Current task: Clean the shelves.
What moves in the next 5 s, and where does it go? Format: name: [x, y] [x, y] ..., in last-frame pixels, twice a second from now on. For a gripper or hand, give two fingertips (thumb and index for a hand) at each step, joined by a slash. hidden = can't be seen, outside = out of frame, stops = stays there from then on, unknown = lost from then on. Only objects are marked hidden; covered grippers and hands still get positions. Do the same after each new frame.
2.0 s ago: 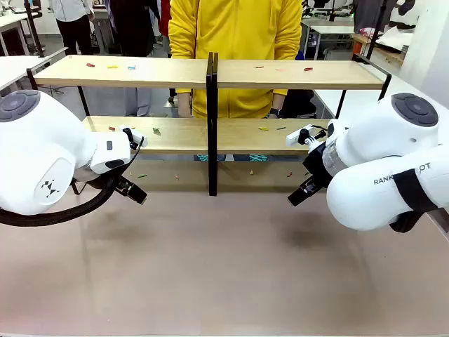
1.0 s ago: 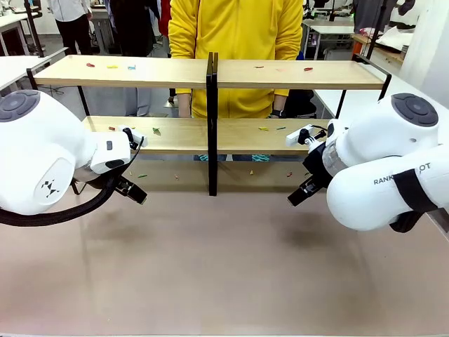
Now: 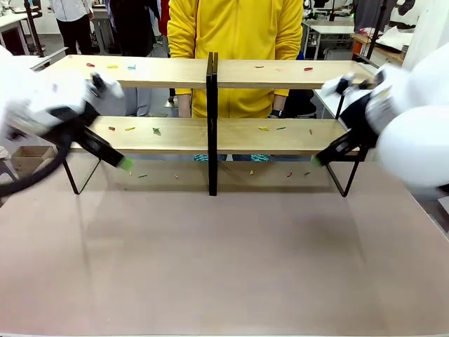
turquoise microfiber duster: [205, 149] [206, 149] [206, 149] [231, 82] [229, 23] [208, 5] [195, 3] [183, 5] [170, 8] [163, 11] [164, 14]
hand on the left: [194, 133]/[189, 143] [194, 133]/[190, 143] [195, 132]/[191, 142] [206, 74]/[207, 84] [214, 20]/[223, 27] [206, 0]/[216, 3] [192, 3]/[207, 3] [182, 9]/[203, 10] [173, 16]/[199, 17] [167, 21]/[196, 22] [167, 25]/[194, 25]
robot's left gripper: [130, 170]/[109, 152] [21, 106]/[4, 90] outside [4, 75]/outside [3, 88]/outside [2, 89]/outside [4, 91]/outside [6, 94]/outside [6, 94]/outside [23, 78]/[5, 86] [88, 18]/[78, 61]
robot's right gripper: [341, 147]/[315, 162] [409, 95]/[382, 113] [415, 87]/[387, 107] [413, 86]/[384, 105] [414, 87]/[386, 105] [424, 81]/[394, 83] [427, 76]/[394, 75] [422, 78]/[389, 78] stops

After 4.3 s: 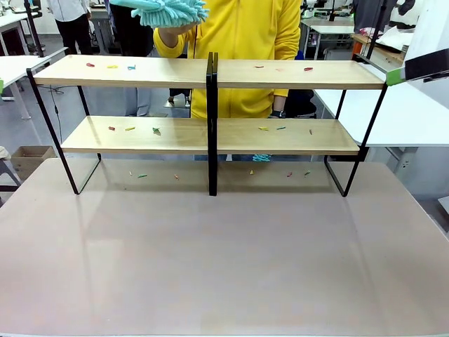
turquoise microfiber duster: [163, 10] [164, 13] [164, 16] [165, 18] [163, 18] [162, 17] [161, 17] [158, 18] hidden hidden hidden
hand on the left: [167, 20]/[196, 21] [167, 23]/[195, 24] [167, 27]/[193, 27] [167, 29]/[192, 29] [167, 29]/[192, 28] [167, 29]/[192, 28] [167, 33]/[195, 32] [168, 44]/[203, 43] [232, 124]/[229, 133] [208, 143]/[204, 151] [194, 155]/[190, 162]
hand on the right: [267, 136]/[270, 146] [267, 136]/[270, 146] [267, 136]/[270, 146] [267, 136]/[270, 146] [267, 136]/[270, 146] [267, 136]/[270, 146] [269, 137]/[272, 146] [272, 138]/[275, 147] [275, 135]/[277, 144] [275, 148]/[278, 155] [274, 156]/[277, 163]
robot's left gripper: [8, 95]/outside [72, 25]/[59, 62] [92, 18]/[84, 64] [126, 7]/[122, 57] outside/[137, 46] [144, 20]/[144, 29] [147, 19]/[147, 29] [143, 14]/[142, 21] outside outside outside

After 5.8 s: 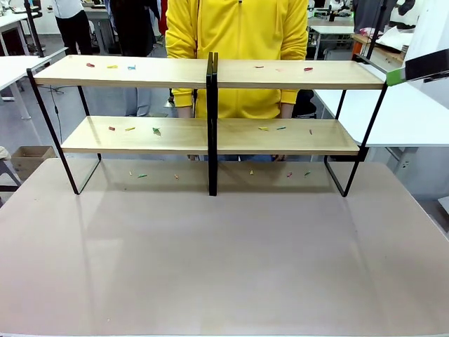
turquoise microfiber duster: hidden hidden [98, 0] [204, 2] [211, 13] [228, 42] [236, 46] [253, 54] [293, 58] [316, 63] [279, 40]
turquoise microfiber duster: hidden [222, 152] [234, 137] [227, 122] [238, 151] [274, 154] [304, 156] [321, 155] [323, 153] [309, 139] [249, 141]
thin dark red paper scrap: [259, 67] [259, 67] [259, 67] [259, 67] [259, 67] [259, 67] [260, 67] [266, 67] hidden hidden [335, 225]
pink paper scrap: [279, 69] [279, 69] [279, 69] [279, 69] [279, 69] [279, 69] [279, 69] [279, 69] hidden hidden [333, 224]
red paper scrap: [308, 69] [308, 69] [308, 69] [308, 69] [308, 69] [308, 69] [308, 69] [309, 69] [316, 69] [356, 85] [339, 223]
yellow paper scrap: [251, 172] [251, 172] [251, 172] [251, 172] [251, 172] hidden hidden hidden hidden [347, 177] [347, 177]
green paper scrap: [307, 173] [307, 173] [307, 173] [307, 173] [307, 173] [307, 173] hidden hidden hidden [342, 171] [342, 171]
hand on the left: [196, 154]/[194, 160] [210, 136]/[207, 144] [224, 110]/[220, 117] [227, 99]/[222, 105] [247, 117]/[239, 119] [273, 117]/[265, 120] [293, 116]/[286, 122] [305, 115]/[299, 121] [307, 112]/[300, 118] [286, 107]/[282, 115] [234, 121]/[228, 128]
hand on the right: [274, 154]/[276, 161] [284, 140]/[287, 150] [291, 133]/[294, 143] [284, 133]/[287, 143] [288, 130]/[291, 140] [292, 130]/[294, 140] [294, 130]/[297, 140] [297, 130]/[300, 140] [299, 130]/[302, 140] [299, 131]/[302, 140] [293, 135]/[296, 145]
robot's left gripper: outside outside outside/[85, 8] [189, 10]/[184, 15] [196, 23]/[191, 28] [219, 58]/[213, 60] [233, 64]/[228, 66] [248, 72]/[242, 73] [278, 77]/[273, 79] [287, 77]/[282, 79] [222, 37]/[218, 41]

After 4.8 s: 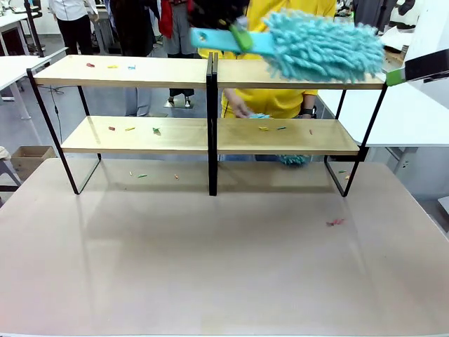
turquoise microfiber duster: [297, 46] [253, 29] [163, 1] hidden hidden hidden hidden hidden hidden [116, 49] [128, 63]
turquoise microfiber duster: [277, 138] [206, 145] hidden hidden [235, 133] [233, 100] [275, 104] [282, 107] [278, 106] [275, 106] hidden
thin dark red paper scrap: [330, 224] [343, 227] stops
yellow paper scrap: [263, 128] [263, 128] [263, 128] [263, 128] [263, 128] [263, 128] hidden hidden hidden [374, 193] [374, 193]
thin teal paper scrap: [281, 128] [281, 128] [281, 128] [281, 128] [281, 128] [281, 128] hidden hidden hidden [358, 182] [358, 182]
thin dark red paper scrap: [311, 131] [311, 131] [311, 131] [311, 131] [311, 131] [311, 131] [311, 131] [326, 147] [344, 167] [355, 179] [355, 179]
hand on the left: [251, 113]/[245, 119] [209, 133]/[203, 141] [201, 151]/[197, 159] [199, 152]/[196, 159] [205, 112]/[199, 119] [225, 67]/[218, 76] [268, 70]/[263, 85] [268, 82]/[263, 96] [256, 95]/[250, 104] [231, 121]/[226, 128] [201, 151]/[198, 159]
hand on the right: [297, 133]/[300, 143] [288, 139]/[290, 149] [276, 152]/[275, 159] [281, 154]/[283, 161] [282, 147]/[281, 156] [292, 142]/[294, 151] [299, 137]/[301, 147] [299, 137]/[301, 147] [298, 138]/[300, 148] [291, 145]/[292, 154] [278, 155]/[280, 162]
robot's left gripper: [249, 54]/[245, 57] [211, 37]/[207, 40] outside outside outside outside outside [30, 27]/[25, 30] [69, 49]/[62, 51] [113, 85]/[106, 85] [128, 97]/[122, 97]

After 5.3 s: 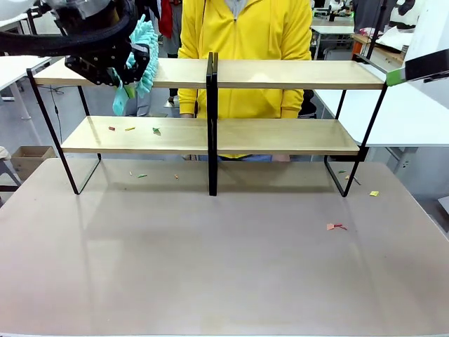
turquoise microfiber duster: [137, 63] [133, 67] [99, 54] [65, 41] [31, 28] [29, 28] hidden hidden hidden hidden hidden
turquoise microfiber duster: hidden [181, 107] [147, 108] [113, 109] [79, 110] [119, 93] [147, 112] [174, 132] [179, 145] [149, 150] [118, 156]
red paper scrap: [112, 128] [112, 128] hidden hidden hidden [79, 176] [79, 176] [79, 176] [79, 176] hidden hidden
yellow paper scrap: [130, 128] [130, 128] hidden hidden hidden [65, 172] stops
green paper scrap: [156, 131] [156, 131] hidden hidden hidden [53, 173] stops
hand on the left: [196, 155]/[193, 161] [169, 88]/[164, 95] [154, 79]/[148, 84] [140, 70]/[131, 73] [125, 62]/[115, 62] [144, 62]/[135, 62] [159, 84]/[151, 87] [174, 107]/[167, 112] [177, 120]/[169, 126] [161, 118]/[152, 123] [144, 117]/[135, 121]
hand on the right: [273, 158]/[277, 164] [274, 152]/[274, 159] [274, 149]/[275, 157] [274, 145]/[275, 154] [274, 142]/[276, 152] [270, 140]/[272, 150] [269, 142]/[271, 152] [268, 143]/[270, 154] [268, 142]/[270, 154] [270, 140]/[271, 151] [271, 138]/[273, 148]
robot's left gripper: [130, 96]/[124, 96] [122, 103]/[115, 103] [96, 97]/[89, 97] [56, 88]/[49, 88] [28, 51]/[20, 52] [27, 49]/[19, 50] outside outside outside [10, 52]/[8, 55] outside

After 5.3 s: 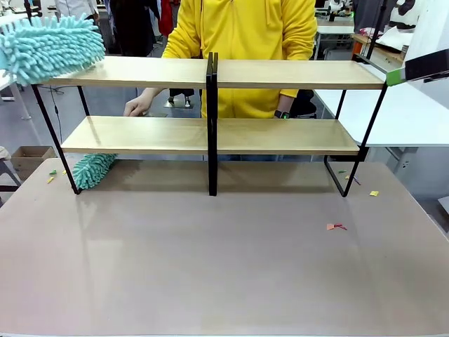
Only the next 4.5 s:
turquoise microfiber duster: [37, 52] [21, 55] [32, 62] [14, 36] [18, 28] [27, 11] hidden hidden hidden [88, 49]
turquoise microfiber duster: [100, 159] [136, 143] [190, 154] [100, 159] [147, 142] [196, 149] hidden hidden hidden [225, 154]
hand on the left: [135, 116]/[125, 119] [155, 114]/[146, 116] [185, 116]/[177, 121] [134, 116]/[124, 119] [163, 114]/[153, 116] [187, 139]/[181, 147] [189, 149]/[184, 156] [195, 152]/[191, 159] [207, 145]/[204, 153] [217, 139]/[213, 149]
hand on the right: [272, 137]/[274, 147] [269, 136]/[271, 145] [265, 135]/[267, 145] [268, 135]/[270, 145] [268, 135]/[270, 145] [267, 143]/[267, 155] [273, 150]/[273, 159] [279, 153]/[279, 160] [288, 152]/[287, 159] [295, 151]/[293, 159]
robot's left gripper: outside outside outside outside outside outside outside outside outside [34, 79]/[30, 79]

